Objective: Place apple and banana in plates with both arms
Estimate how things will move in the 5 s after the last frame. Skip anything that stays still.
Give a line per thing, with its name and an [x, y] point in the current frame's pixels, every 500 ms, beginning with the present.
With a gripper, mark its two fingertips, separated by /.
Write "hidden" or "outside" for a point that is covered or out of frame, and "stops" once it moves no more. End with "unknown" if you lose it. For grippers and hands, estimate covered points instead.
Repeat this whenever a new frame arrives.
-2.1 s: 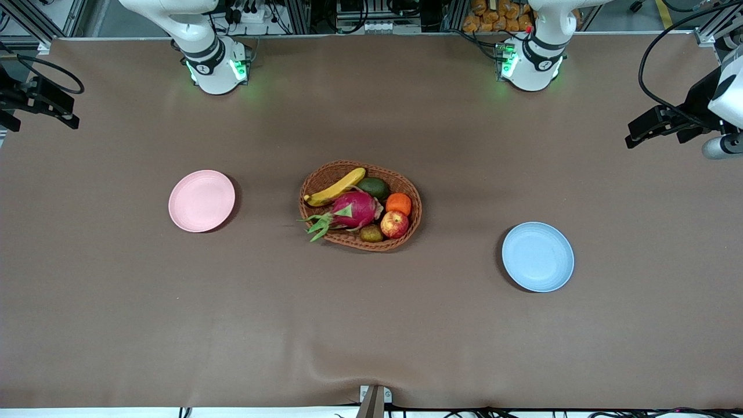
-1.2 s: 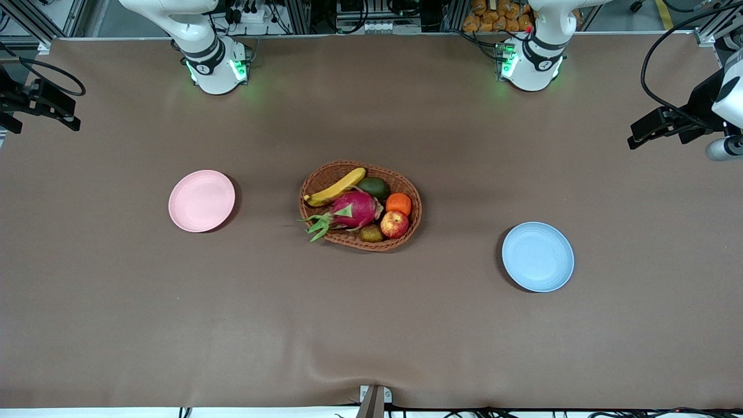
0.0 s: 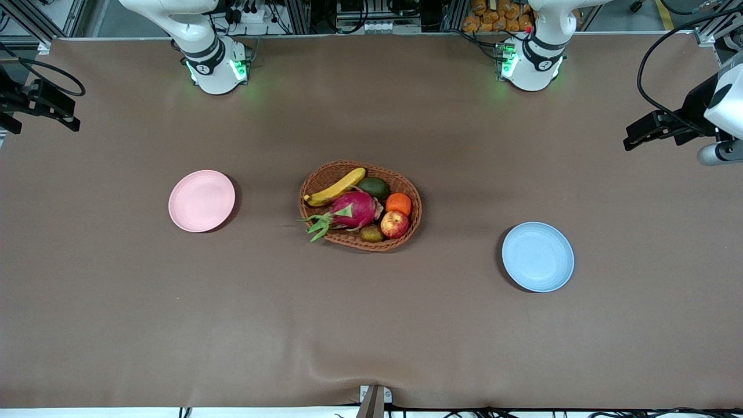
robot's left gripper: [627, 147]/[673, 141] [625, 146]/[671, 141] [617, 152]/[662, 148] [590, 165]/[633, 159] [567, 178]/[607, 172] [541, 187]/[580, 181] [489, 201]/[523, 192] [447, 211]/[478, 198] [418, 218]/[446, 203] [401, 222]/[426, 206] [392, 231]/[416, 215]

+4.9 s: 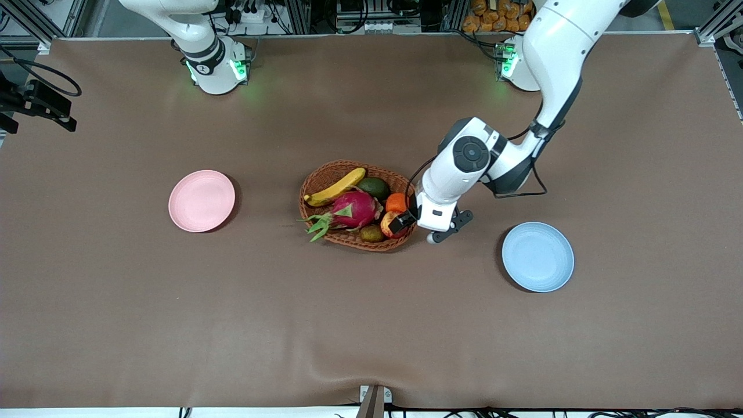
red apple: [395, 224] [395, 224] [395, 224] [395, 225] [396, 228] [397, 230] [412, 234] [450, 239] [493, 240] [529, 241] [536, 242]
robot's left gripper: [395, 230]/[419, 214] [386, 232]/[410, 216] [385, 235]/[409, 219] [383, 234]/[406, 218] [385, 233]/[403, 221] [385, 236]/[403, 224] [402, 245]/[421, 231] [444, 249]/[464, 233] [482, 251]/[505, 237] [519, 248]/[543, 238] [530, 250]/[556, 242]
robot's right gripper: [19, 129]/[73, 127] [19, 129]/[73, 127] [19, 129]/[73, 127] [19, 128]/[73, 126] [19, 128]/[73, 126] [19, 128]/[73, 126] [20, 128]/[74, 126] [20, 128]/[73, 126] [38, 146]/[89, 144] [104, 169]/[149, 163] [198, 174]/[232, 186]

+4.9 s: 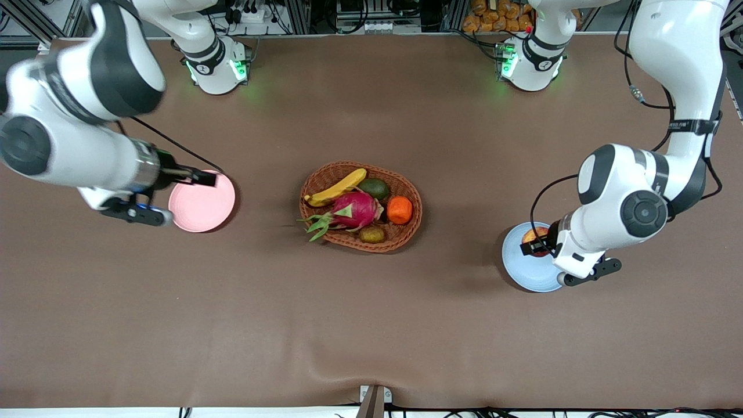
yellow banana: [336, 188] [336, 188] [336, 188] [336, 188] [336, 188] [336, 188] [336, 187] [335, 186] [331, 183] [305, 182] [246, 185]
robot's left gripper: [527, 249]/[552, 241] [527, 249]/[553, 243] [524, 249]/[549, 244] [531, 252]/[556, 248] [530, 252]/[555, 249] [529, 253]/[554, 250] [527, 258]/[558, 254] [533, 268]/[567, 263] [552, 265]/[590, 260] [557, 248]/[598, 241] [566, 226]/[609, 218]
robot's right gripper: [180, 173]/[217, 180] [231, 180]/[258, 201] [274, 189]/[295, 213] [290, 194]/[305, 212] [295, 193]/[308, 208] [300, 190]/[311, 203] [304, 191]/[313, 201] [308, 196]/[312, 199] [308, 195]/[311, 198] [289, 192]/[292, 196] [214, 205]/[219, 206]

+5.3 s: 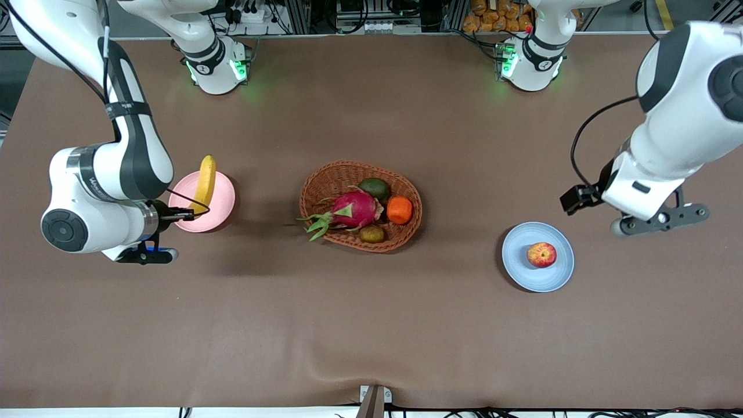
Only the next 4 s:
yellow banana: [206, 186] [199, 196] stops
robot's left gripper: [570, 212]/[614, 203] [583, 177]/[631, 170] [596, 161]/[646, 155] [609, 144]/[657, 140] [616, 138]/[664, 133] [619, 137]/[667, 132] [619, 142]/[667, 137] stops
robot's right gripper: [183, 211]/[188, 211] [181, 222]/[186, 221] [182, 220]/[187, 220] [166, 221]/[189, 219] [111, 218]/[153, 216] [46, 158]/[98, 156] [35, 126]/[86, 126] stops

